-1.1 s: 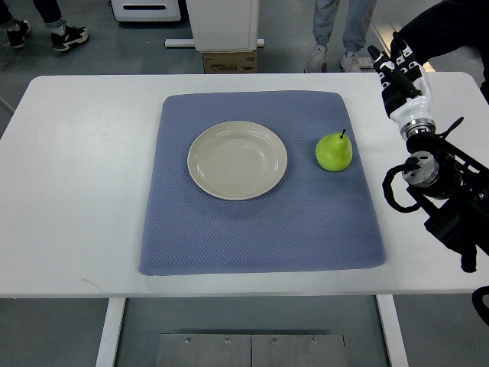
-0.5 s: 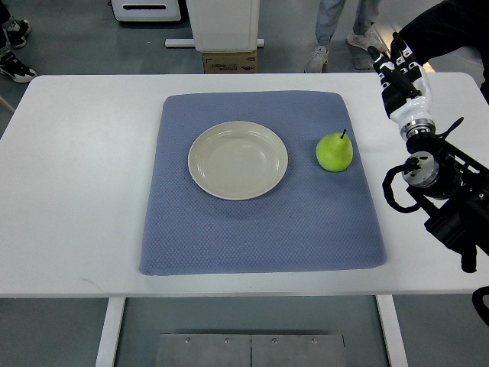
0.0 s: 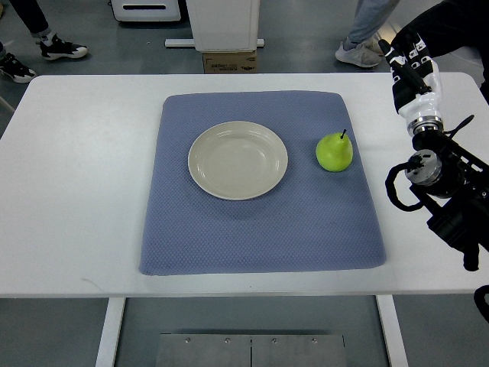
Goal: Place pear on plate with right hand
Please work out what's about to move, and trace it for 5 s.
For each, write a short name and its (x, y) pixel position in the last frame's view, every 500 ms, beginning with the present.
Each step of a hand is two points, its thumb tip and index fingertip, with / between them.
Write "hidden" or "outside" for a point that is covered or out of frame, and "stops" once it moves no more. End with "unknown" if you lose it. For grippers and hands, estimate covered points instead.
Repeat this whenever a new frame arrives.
green pear: (334, 152) (334, 152) (334, 152) (334, 152) (334, 152) (333, 153) (333, 154) (332, 155) (328, 154) (332, 129) (298, 114)
black and white robot hand: (381, 42)/(407, 30) (381, 45)/(407, 31) (348, 75)/(373, 46) (352, 97)/(372, 58) (341, 132)/(350, 86) (334, 148)/(339, 103) (328, 158)/(331, 115) (321, 168)/(323, 127) (316, 165)/(316, 128) (319, 139)/(321, 101) (285, 124)/(286, 85)

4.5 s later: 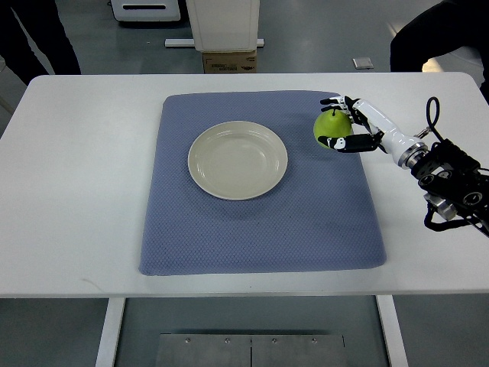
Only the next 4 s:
green pear: (332, 129) (298, 114) (264, 99) (241, 107) (241, 136) (250, 143) (256, 148) stops
black and white robot hand: (319, 139)/(322, 102) (286, 125)/(287, 85) (252, 110)/(252, 68) (229, 119)/(227, 77) (228, 150)/(223, 107) (236, 160)/(229, 112) (258, 146)/(257, 98) (302, 93)/(318, 55) (329, 60)/(356, 29)

